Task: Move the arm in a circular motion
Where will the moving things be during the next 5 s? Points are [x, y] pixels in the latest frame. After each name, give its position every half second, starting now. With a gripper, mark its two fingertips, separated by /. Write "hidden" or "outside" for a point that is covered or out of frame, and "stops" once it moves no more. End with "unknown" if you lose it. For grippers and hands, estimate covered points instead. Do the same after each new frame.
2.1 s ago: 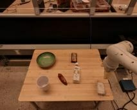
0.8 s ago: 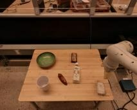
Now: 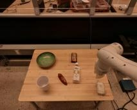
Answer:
robot's right gripper: [97, 79]/[94, 70] [90, 80]/[87, 72] [78, 80]/[73, 72] [70, 80]/[65, 72] [66, 78]/[62, 70] [65, 75]/[60, 68] [62, 66]/[58, 59] [64, 63]/[60, 56] [68, 62]/[64, 55] [72, 60]/[68, 53] [77, 61]/[74, 55]

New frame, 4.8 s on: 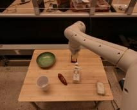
robot's right gripper: [75, 60]/[71, 53] [81, 62]/[78, 55] [84, 66]/[81, 58] [85, 69]/[82, 61] [83, 71]/[80, 63] [82, 77]/[77, 68] [72, 76]/[67, 68] [65, 74]/[60, 67] [62, 70]/[57, 63] [63, 64]/[58, 58] [64, 61]/[59, 55]

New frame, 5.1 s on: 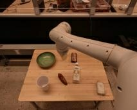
robot's right gripper: [64, 61]/[60, 55] [69, 61]/[65, 54] [72, 57]/[69, 51] [80, 58]/[77, 51] [86, 61]/[83, 54] [89, 63]/[86, 56] [90, 71]/[86, 63] [84, 73]/[80, 65] [73, 73]/[68, 65] [69, 75]/[64, 67] [64, 70]/[60, 63]

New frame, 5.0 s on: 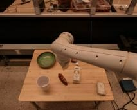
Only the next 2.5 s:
robot's right gripper: [64, 70]/[60, 63] [59, 67]/[55, 60] [64, 64]/[60, 57] [66, 60]/[62, 53] [69, 59]/[66, 52] [73, 57]/[70, 50]

